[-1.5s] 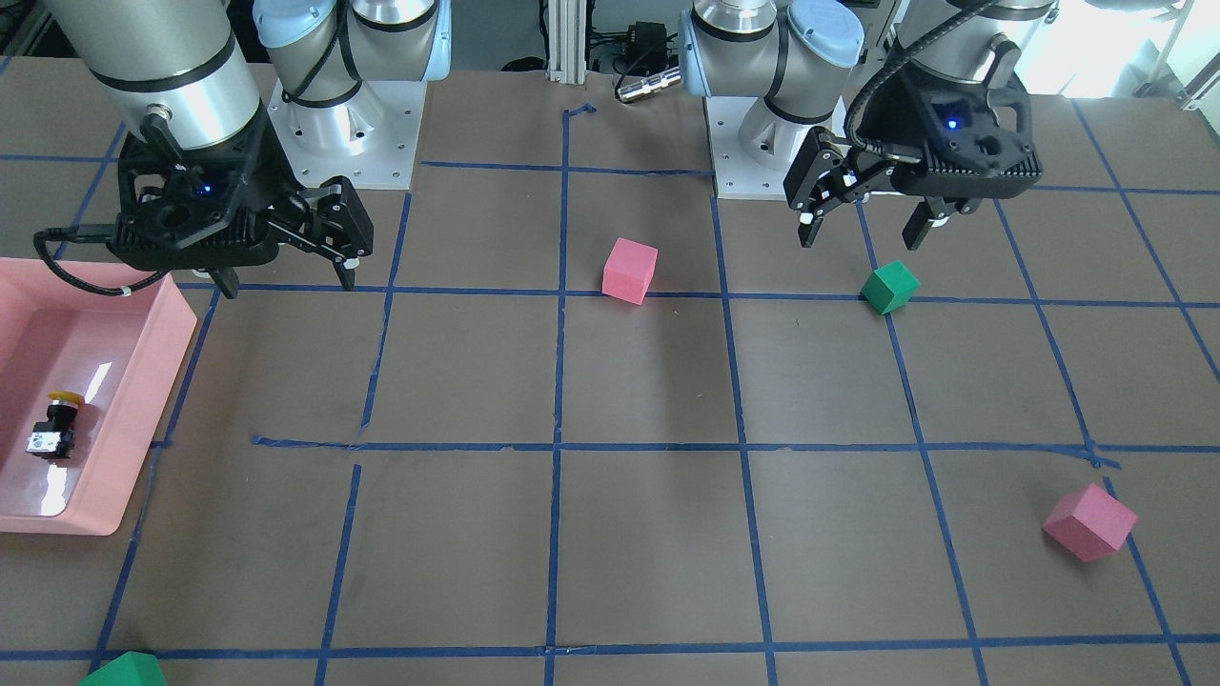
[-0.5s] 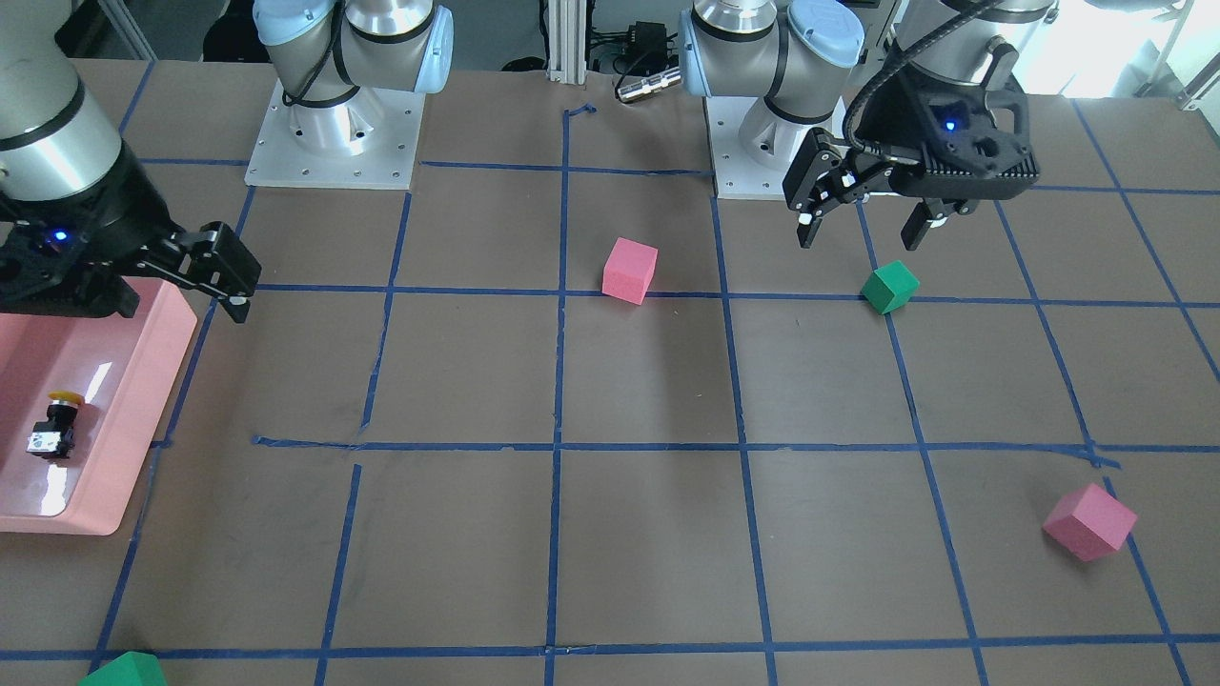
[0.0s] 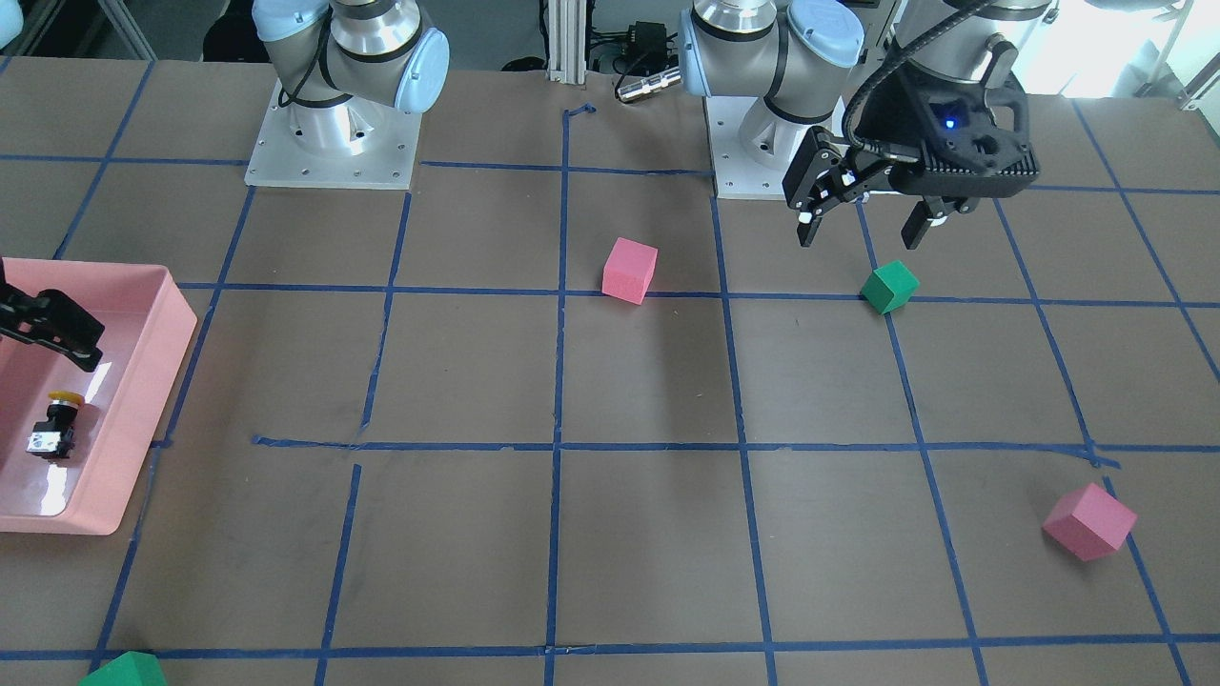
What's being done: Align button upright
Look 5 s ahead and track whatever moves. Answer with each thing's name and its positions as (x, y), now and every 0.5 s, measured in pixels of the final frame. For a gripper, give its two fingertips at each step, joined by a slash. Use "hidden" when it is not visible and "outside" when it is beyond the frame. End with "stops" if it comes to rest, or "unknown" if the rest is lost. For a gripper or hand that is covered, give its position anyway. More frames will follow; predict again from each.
robot's right gripper: (103, 364)/(10, 351) (49, 376)/outside (32, 387)/outside (32, 421)/outside (51, 441)/outside (63, 455)/outside (68, 459)/outside (78, 453)/(4, 451) (85, 443)/(14, 440) (85, 443)/(17, 440) (72, 443)/(40, 442)

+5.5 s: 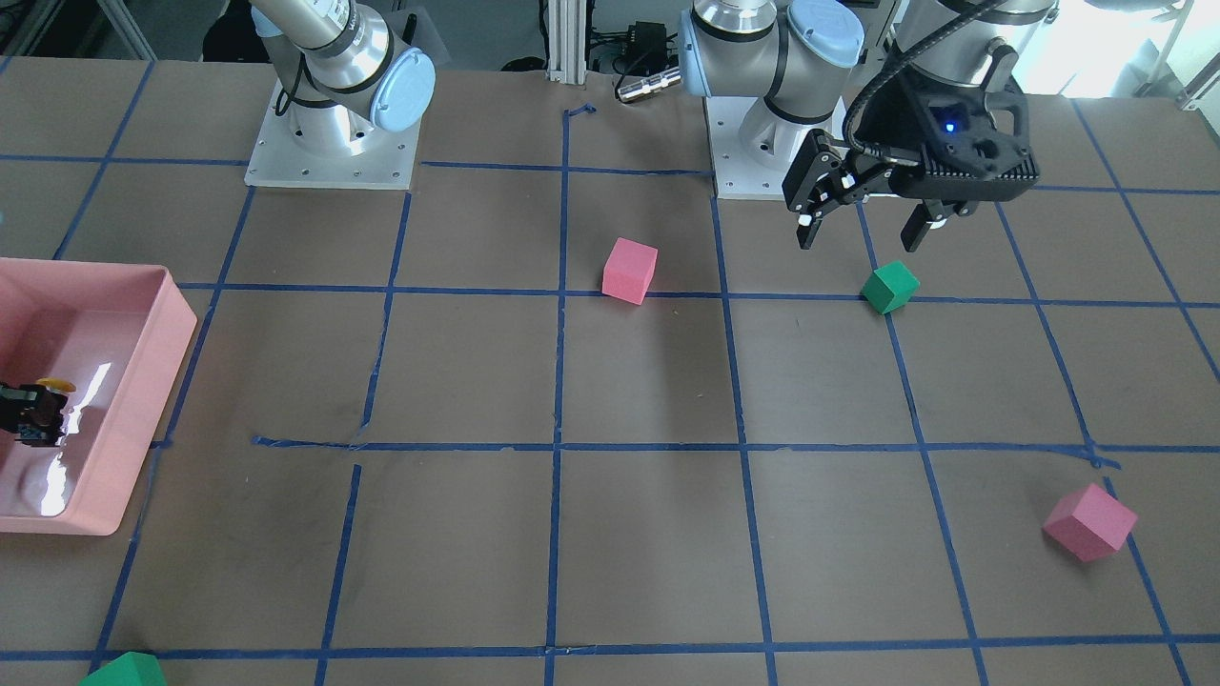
black push button with yellow cap: (44, 412) (13, 405) (158, 410) (322, 417) (414, 421) hidden hidden hidden hidden hidden hidden
robot's right gripper: (63, 432)/(32, 431) (18, 434)/outside (159, 447)/(119, 450) (382, 425)/(346, 425) (528, 441)/(495, 441) (583, 459)/(552, 460) (592, 460)/(562, 462) (595, 458)/(565, 460) (594, 455)/(563, 456) (611, 448)/(541, 453) (561, 433)/(483, 436)

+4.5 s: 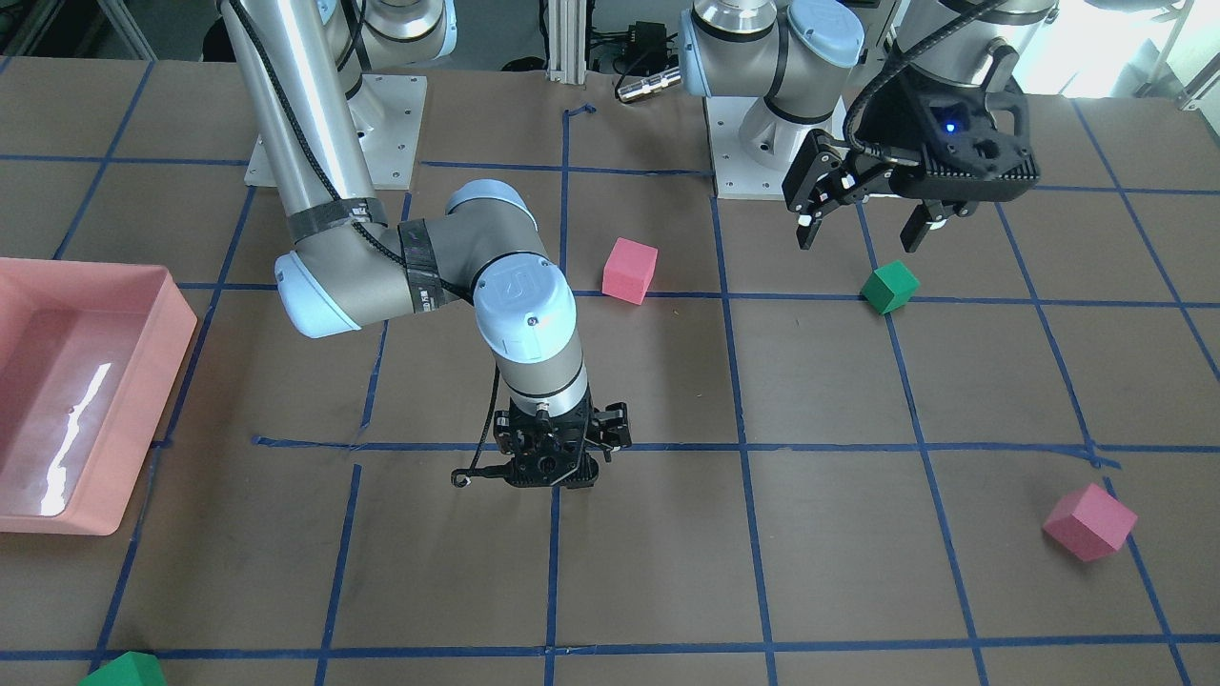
robot's left gripper: (902, 244)/(806, 243) (906, 241)/(810, 240) (903, 238)/(807, 238) (883, 249)/(791, 249) (817, 322)/(734, 324) (729, 375)/(655, 382) (666, 393)/(596, 408) (638, 414)/(570, 421) (622, 429)/(557, 432) (615, 437)/(562, 439) (612, 443)/(578, 445)
robot's right gripper: (611, 448)/(541, 453) (558, 431)/(479, 434) (479, 349)/(392, 350) (447, 327)/(357, 326) (418, 298)/(323, 293) (420, 286)/(326, 282) (417, 259)/(321, 260) (376, 231)/(272, 236) (358, 223)/(250, 232) (337, 223)/(226, 228) (317, 224)/(206, 227)

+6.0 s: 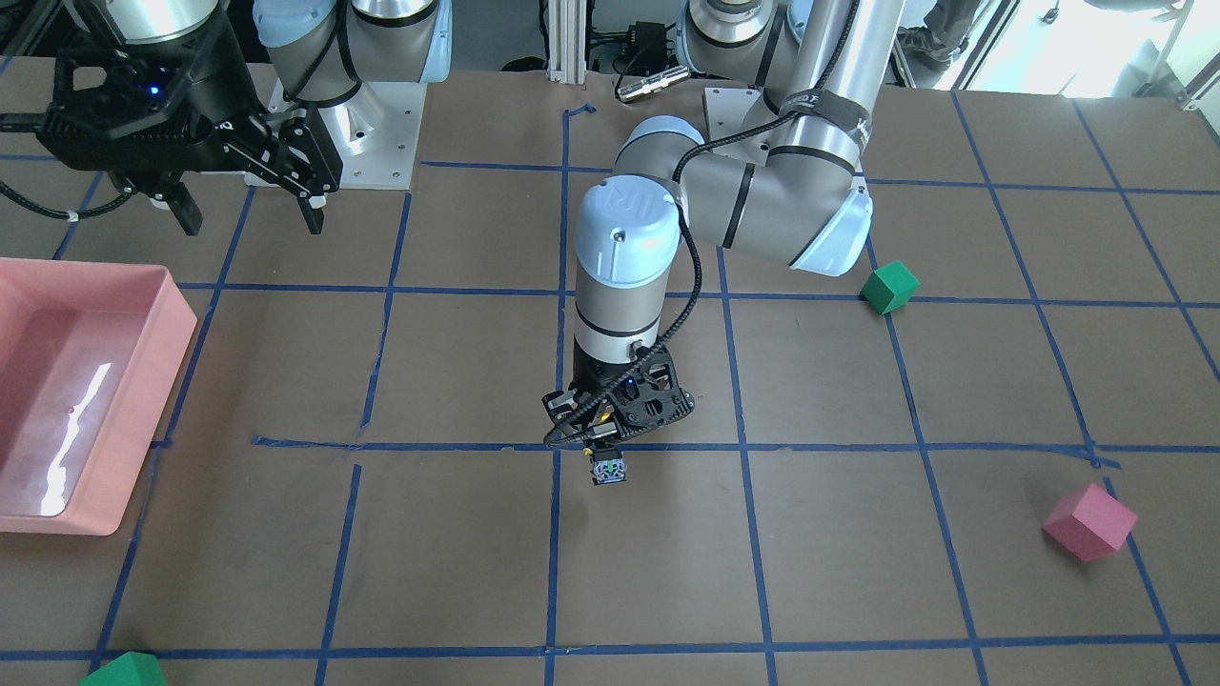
black push button with yellow cap: (604, 457) (585, 452) (565, 446) (551, 442) (552, 444) (553, 446) (555, 452) (558, 460) stops
robot's left gripper: (618, 430)/(588, 441) (576, 415)/(560, 439) (550, 418)/(541, 447) (544, 421)/(537, 450) (546, 420)/(539, 449) (547, 423)/(540, 453) (561, 411)/(548, 464) (595, 407)/(574, 474) (648, 385)/(614, 443) (748, 315)/(677, 342) (830, 270)/(734, 265)

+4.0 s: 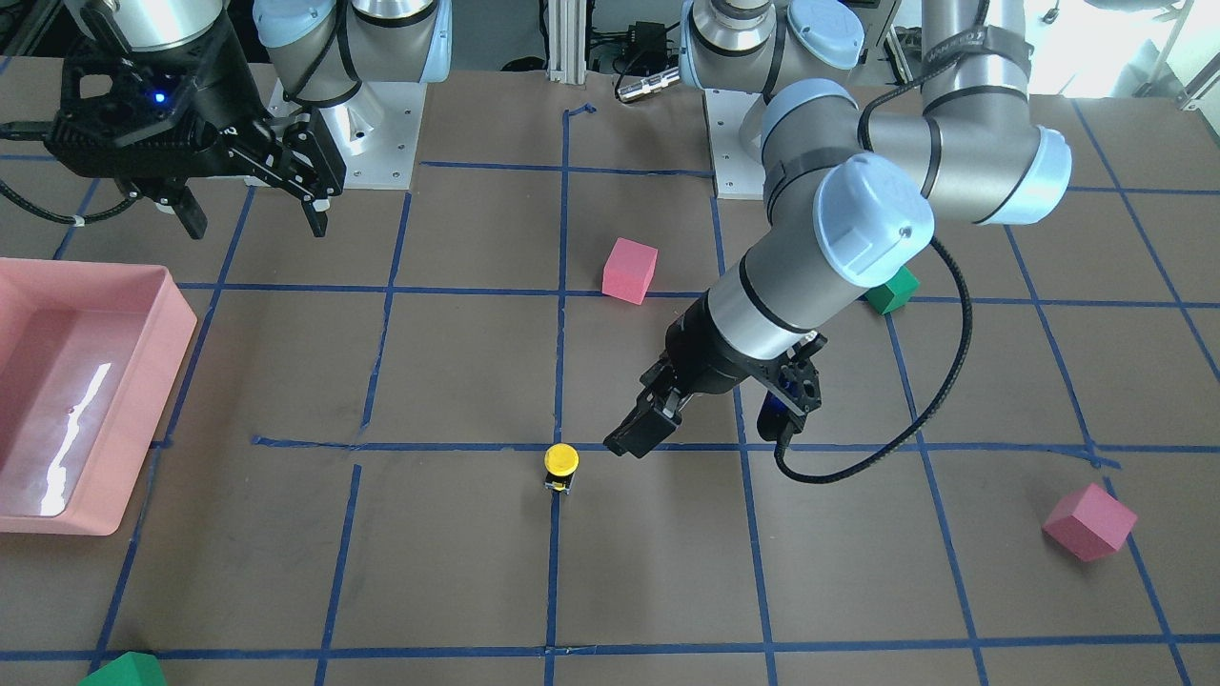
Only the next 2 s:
robot's left gripper: (644, 388)/(612, 447) (741, 319)/(673, 348) (828, 272)/(732, 268) (840, 257)/(744, 248) (842, 254)/(746, 244)

